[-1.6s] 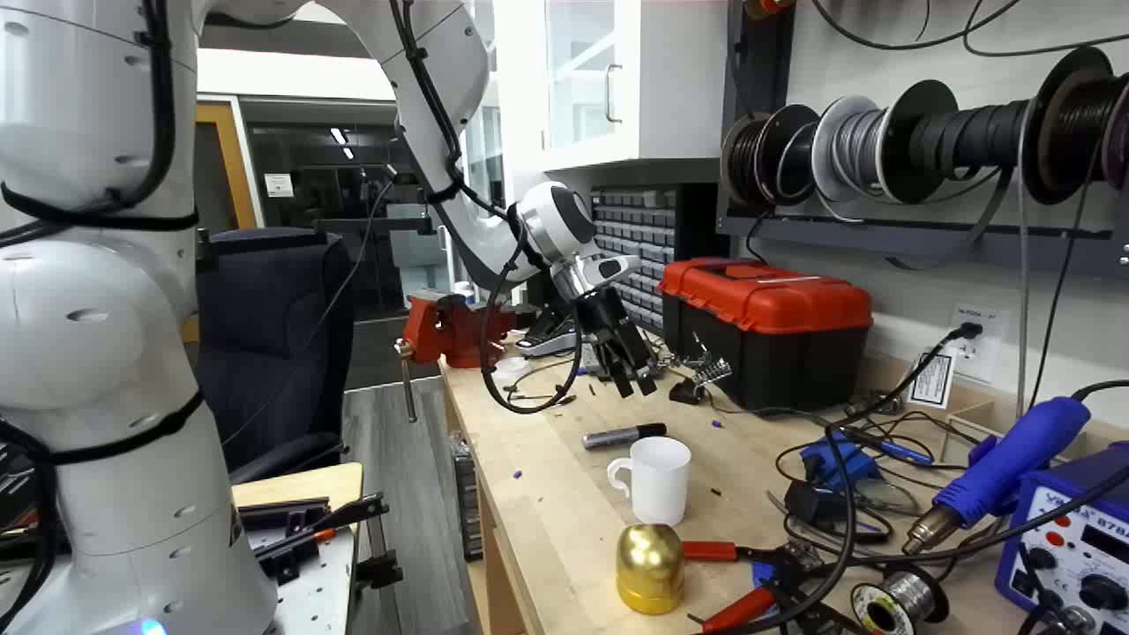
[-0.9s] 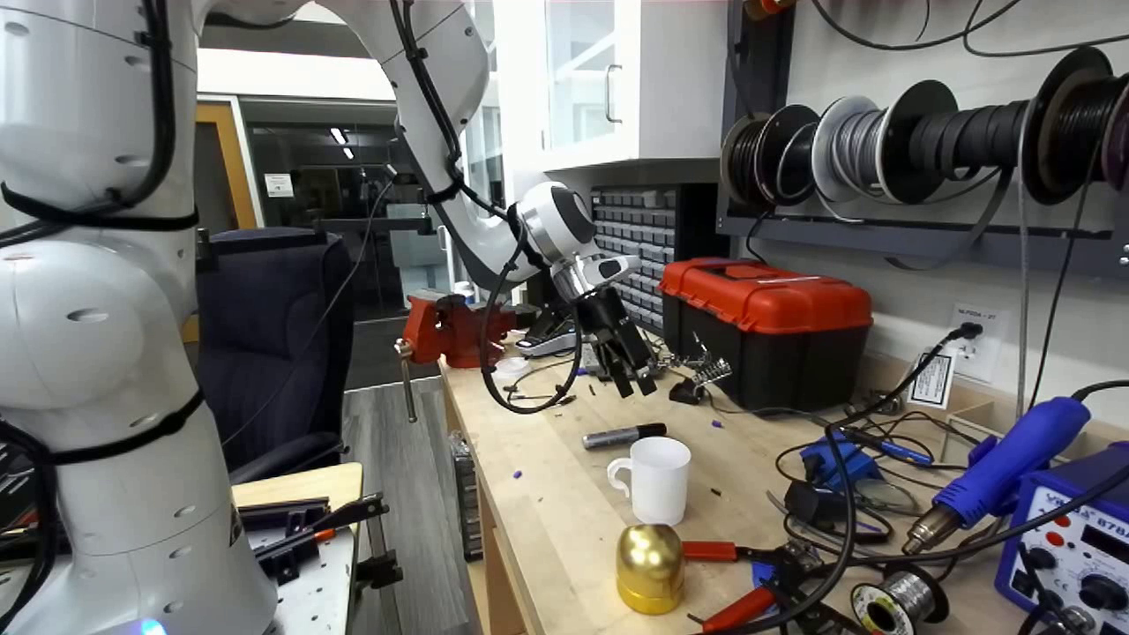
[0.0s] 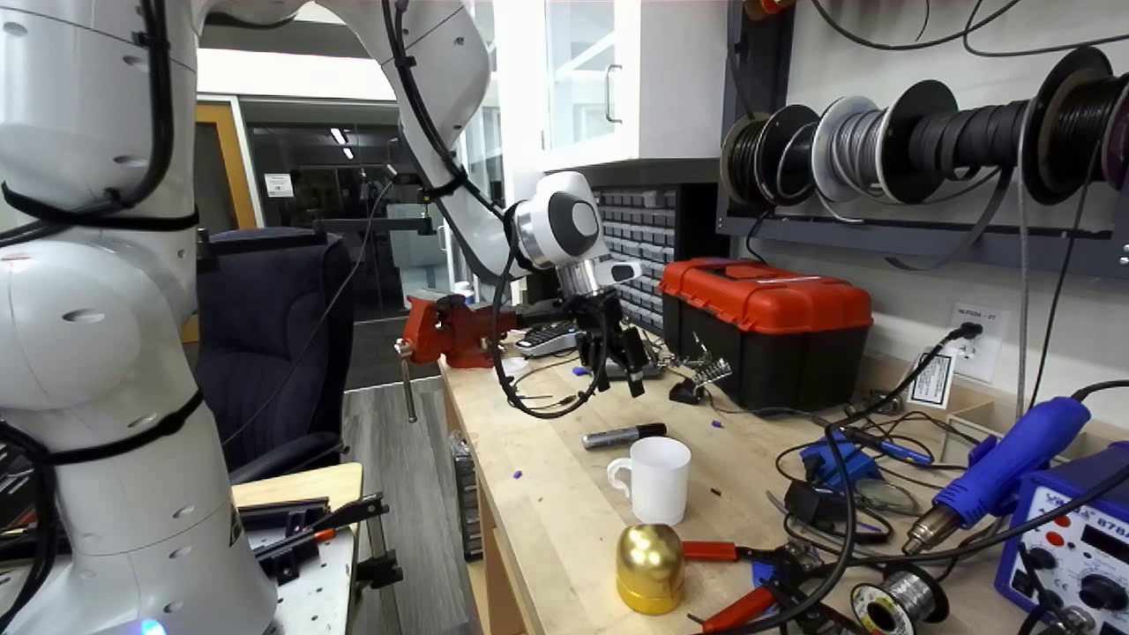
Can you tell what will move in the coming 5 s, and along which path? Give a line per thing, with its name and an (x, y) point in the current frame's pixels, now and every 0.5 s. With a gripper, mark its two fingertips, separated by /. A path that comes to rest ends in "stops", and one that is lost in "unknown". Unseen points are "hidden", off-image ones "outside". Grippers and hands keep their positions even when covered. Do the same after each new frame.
gray marker with black cap: (624, 436) (624, 436) (624, 436) (624, 436) (624, 436) (624, 436) (624, 436) (624, 436) (624, 434) (624, 428) (619, 407)
gripper: (637, 393)/(606, 389) (628, 408)/(595, 392) (619, 406)/(591, 385) (632, 403)/(606, 381) (647, 412)/(622, 390) (646, 432)/(622, 408) (650, 437)/(626, 412) (646, 447)/(626, 423) (645, 440)/(636, 431) (643, 435)/(638, 430) (638, 410)/(633, 406)

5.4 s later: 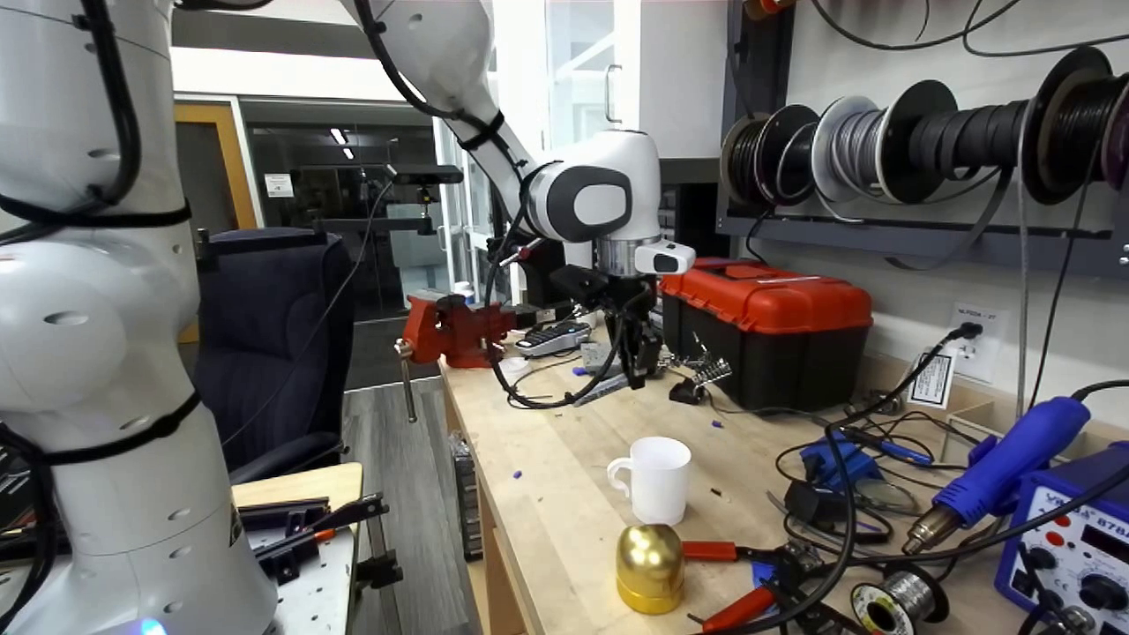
gray marker with black cap: (614, 383) (631, 379) (655, 382) (678, 383) (692, 385) (692, 398) (683, 410) (679, 417) (676, 435) (671, 450) (670, 453)
gripper: (636, 387)/(631, 383) (657, 371)/(652, 367) (685, 374)/(679, 369) (714, 376)/(708, 371) (726, 374)/(718, 369) (723, 386)/(715, 382) (710, 398)/(703, 393) (706, 401)/(699, 396) (708, 416)/(701, 410) (698, 432)/(681, 416) (706, 418)/(673, 388)

